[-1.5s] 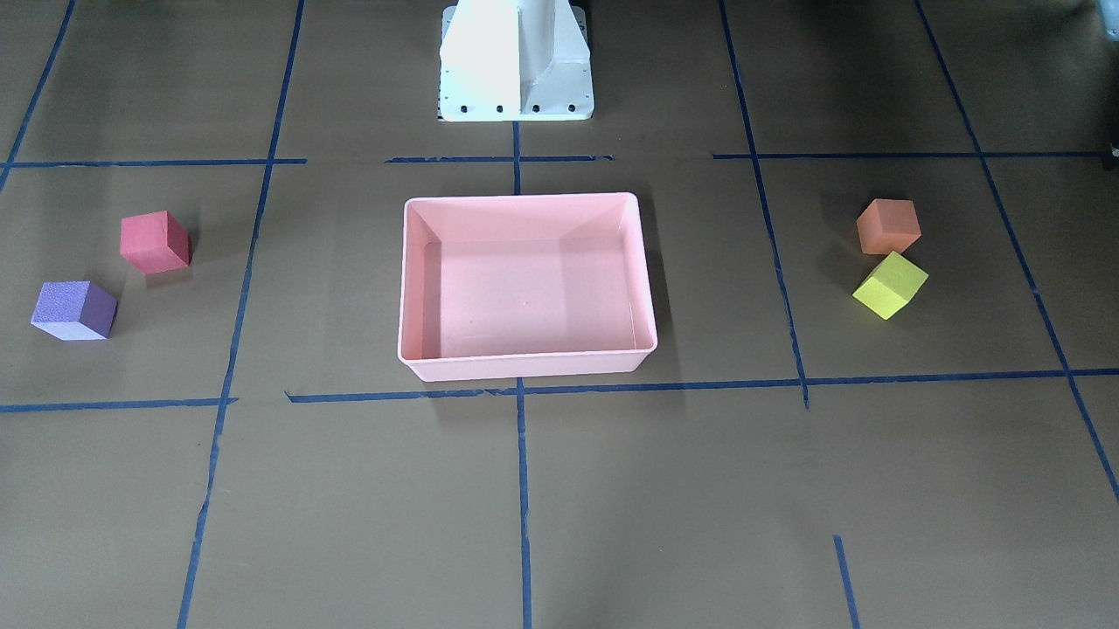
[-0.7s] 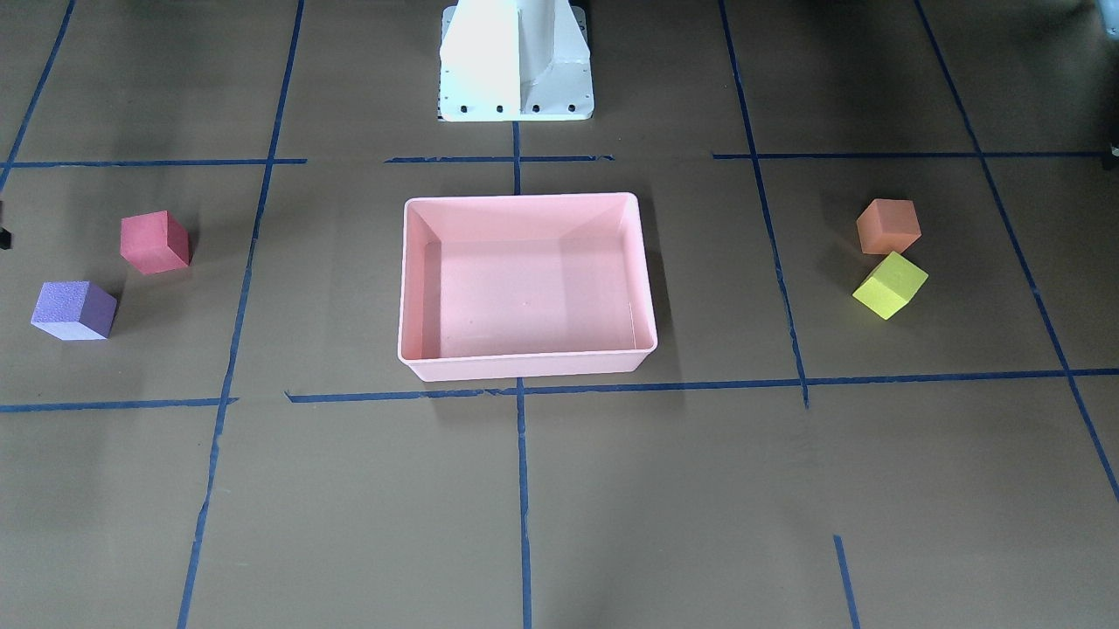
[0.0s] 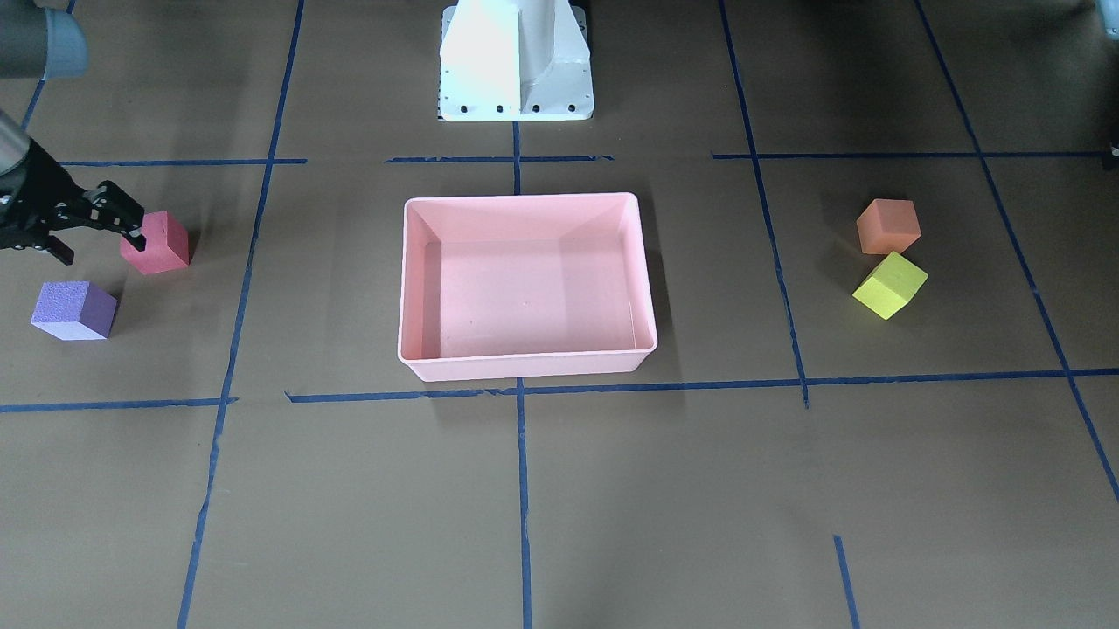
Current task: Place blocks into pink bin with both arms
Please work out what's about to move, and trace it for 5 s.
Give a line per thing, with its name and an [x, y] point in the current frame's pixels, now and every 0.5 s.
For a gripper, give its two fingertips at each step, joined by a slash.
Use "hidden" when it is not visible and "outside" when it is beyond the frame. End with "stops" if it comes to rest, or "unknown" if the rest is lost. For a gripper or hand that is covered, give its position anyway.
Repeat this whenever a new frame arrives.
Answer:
red-pink block: [154, 241] [155, 241] [156, 241] [214, 242] [284, 248] [380, 267] [475, 286] stops
robot's left gripper: outside/[1099, 170] outside/[1099, 170] outside/[1099, 170] outside/[1084, 175] outside/[1076, 199] outside/[1059, 212] [1058, 257]/[990, 226] [981, 294]/[923, 262] [920, 301]/[869, 271] [897, 297]/[856, 271] [878, 302]/[847, 283]
robot's right gripper: [154, 243]/[88, 256] [178, 236]/[116, 248] [181, 235]/[139, 244] [210, 231]/[165, 240] [323, 232]/[274, 237] [472, 234]/[424, 233] [519, 230]/[449, 229] [444, 233]/[369, 235] [408, 239]/[333, 242] [399, 242]/[324, 244] [389, 245]/[312, 248]

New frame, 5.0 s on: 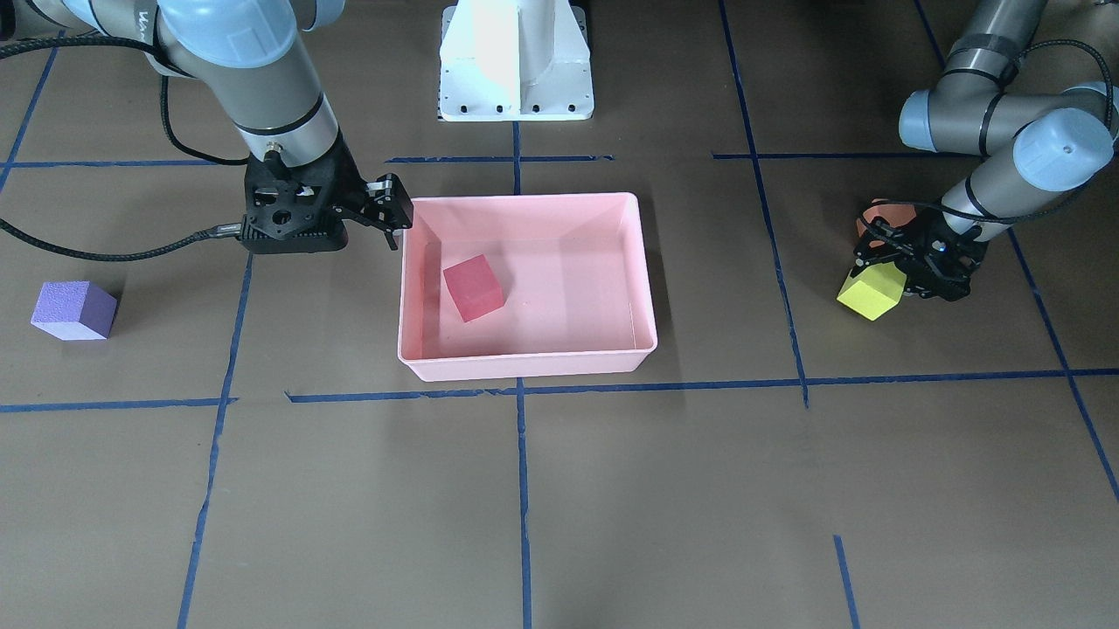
yellow block: [872, 288] [766, 281] [659, 273] [552, 266] [539, 262] [528, 259] stops
purple block: [73, 309] [73, 309] [73, 309] [73, 309] [73, 309] [73, 309] [75, 310] [80, 315] [154, 304] [275, 283] [396, 262]
robot's left gripper: [876, 304]/[845, 284] [837, 297]/[801, 282] [715, 257]/[676, 248] [634, 224]/[567, 215] [629, 221]/[561, 211] [630, 220]/[561, 211] [631, 220]/[562, 211] [634, 218]/[566, 208] [694, 214]/[626, 194] [834, 246]/[767, 215] [955, 253]/[890, 222]
robot's right gripper: [387, 246]/[309, 249] [302, 259]/[220, 272] [168, 262]/[80, 286] [90, 253]/[9, 275] [66, 268]/outside [92, 292]/[19, 297] [103, 297]/[36, 302] [114, 306]/[69, 312] [166, 298]/[119, 304] [282, 275]/[233, 275] [424, 252]/[378, 249]

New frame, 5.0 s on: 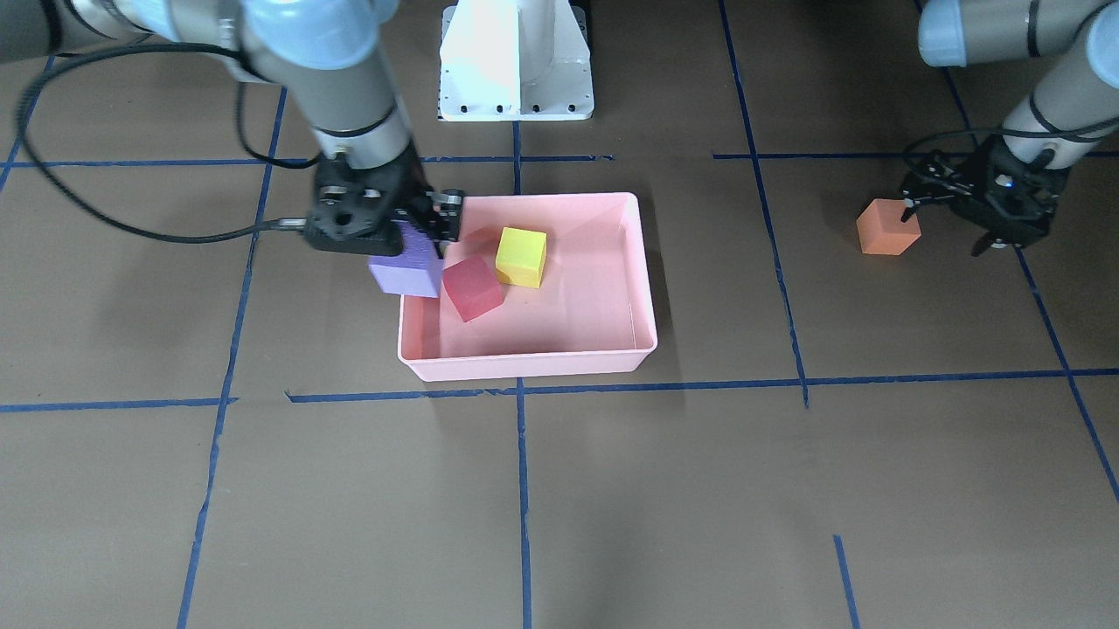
purple block: [407, 260] [456, 281] [504, 302] [521, 309] stops
orange block: [888, 225] [888, 225] [888, 225] [888, 225] [888, 225] [888, 225] [849, 224] [807, 223] [766, 222] [644, 259] [593, 270]
robot's left gripper: [962, 253]/[898, 223] [1001, 242]/[938, 218] [997, 236]/[938, 225] [959, 218]/[907, 211] [925, 220]/[875, 216] [895, 227]/[847, 224] [887, 234]/[849, 232] [862, 241]/[828, 240] [760, 224]/[718, 224] [653, 206]/[591, 210] [699, 216]/[628, 210]
robot's right gripper: [437, 252]/[392, 248] [551, 261]/[505, 254] [561, 269]/[493, 262] [488, 282]/[417, 278] [461, 285]/[390, 282] [449, 284]/[378, 281] [446, 284]/[375, 281] [424, 285]/[352, 284] [333, 303]/[255, 308] [224, 317]/[140, 329] [147, 322]/[59, 338]

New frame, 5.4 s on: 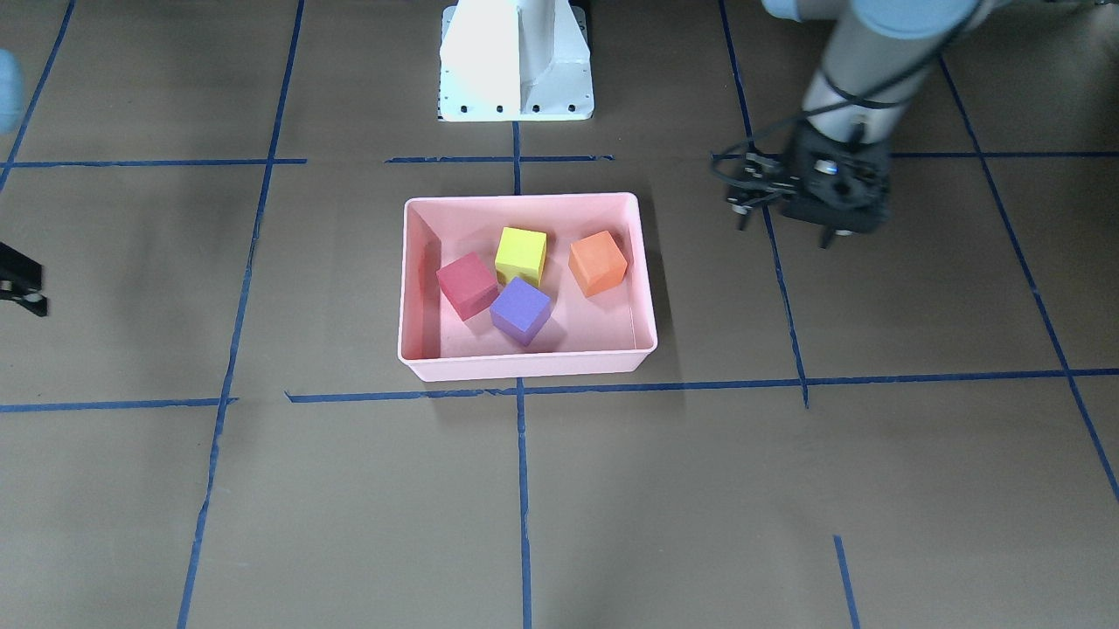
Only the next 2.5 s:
robot's left gripper: [816, 248]/[742, 232] [1071, 295]/[992, 271] outside outside outside outside
robot's right gripper: [41, 310]/outside outside outside stops

